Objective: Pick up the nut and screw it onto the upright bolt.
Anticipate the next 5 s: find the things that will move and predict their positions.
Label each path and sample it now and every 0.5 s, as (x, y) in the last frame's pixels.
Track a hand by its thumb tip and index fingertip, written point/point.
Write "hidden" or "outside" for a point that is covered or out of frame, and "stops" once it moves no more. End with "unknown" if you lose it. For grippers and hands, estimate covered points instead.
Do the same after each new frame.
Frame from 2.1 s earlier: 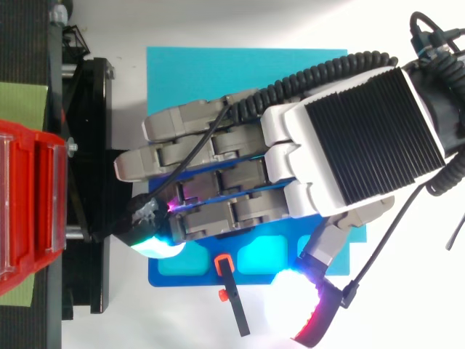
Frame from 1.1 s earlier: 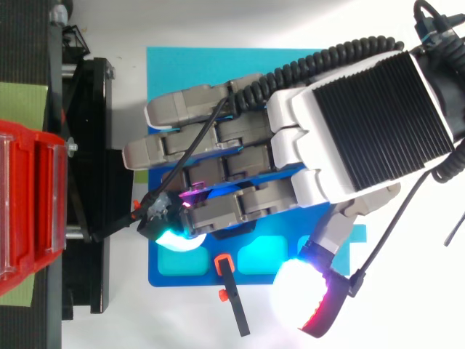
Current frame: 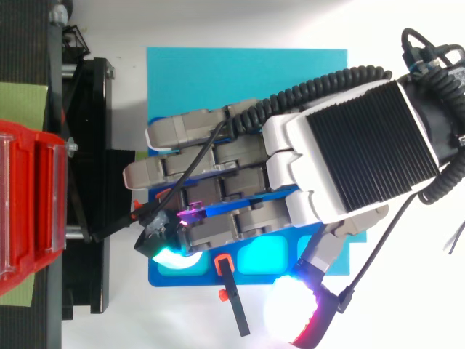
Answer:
five-fingered robot hand: (286, 327)/(168, 258) (286, 329)/(171, 260) (294, 316)/(174, 247) (306, 298)/(176, 230) (306, 317)/(147, 247) (280, 293)/(137, 220) (273, 278)/(140, 206) (278, 267)/(151, 203) (284, 257)/(163, 199) (288, 255)/(178, 198) (292, 248)/(192, 190)

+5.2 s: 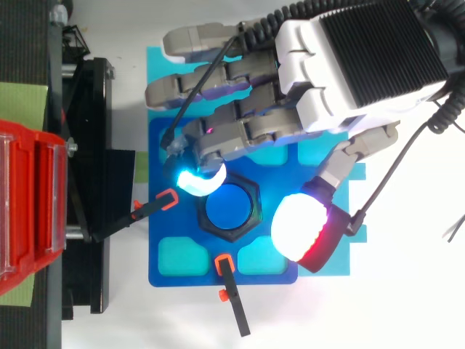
five-fingered robot hand: (294, 245)/(198, 185) (295, 230)/(216, 169) (296, 225)/(235, 161) (291, 225)/(190, 151) (284, 263)/(129, 190) (270, 302)/(129, 229) (275, 296)/(143, 230) (281, 294)/(155, 231) (287, 294)/(165, 232) (290, 291)/(171, 225) (294, 280)/(180, 203)

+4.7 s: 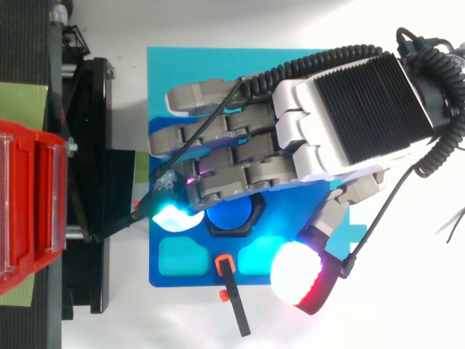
five-fingered robot hand: (291, 289)/(172, 220) (296, 274)/(186, 195) (299, 256)/(204, 178) (303, 238)/(222, 164) (302, 235)/(200, 162) (299, 246)/(168, 183) (294, 268)/(162, 209) (290, 281)/(169, 225) (293, 274)/(176, 216) (293, 260)/(183, 195) (292, 245)/(203, 182)

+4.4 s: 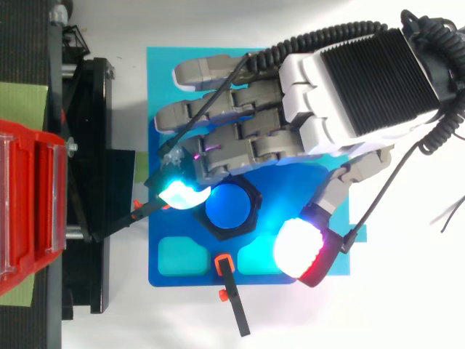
five-fingered robot hand: (294, 263)/(179, 197) (292, 248)/(199, 185) (291, 234)/(219, 173) (290, 222)/(226, 162) (293, 240)/(169, 172) (299, 258)/(146, 191) (302, 265)/(155, 201) (304, 268)/(165, 206) (303, 267)/(172, 206) (290, 244)/(168, 187) (288, 220)/(185, 164)

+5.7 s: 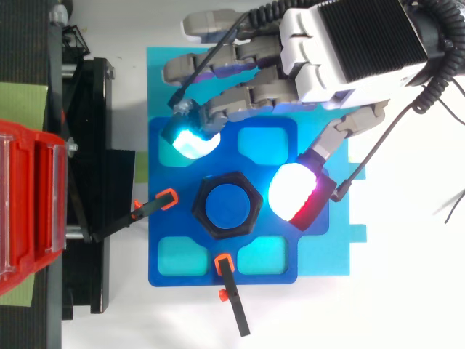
five-fingered robot hand: (287, 207)/(192, 147) (283, 224)/(182, 161) (280, 244)/(182, 177) (280, 235)/(190, 168) (280, 222)/(210, 162) (278, 220)/(200, 158) (278, 227)/(173, 158) (282, 235)/(167, 164) (282, 241)/(172, 171) (281, 250)/(180, 181) (281, 242)/(190, 175)

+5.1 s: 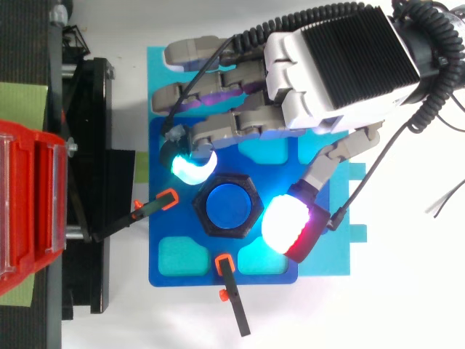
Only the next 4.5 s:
five-fingered robot hand: (281, 239)/(193, 173) (283, 214)/(216, 153) (281, 212)/(198, 145) (284, 225)/(154, 149) (281, 248)/(151, 172) (277, 257)/(160, 184) (275, 249)/(185, 178) (275, 240)/(195, 169) (276, 233)/(203, 163) (275, 236)/(203, 164)

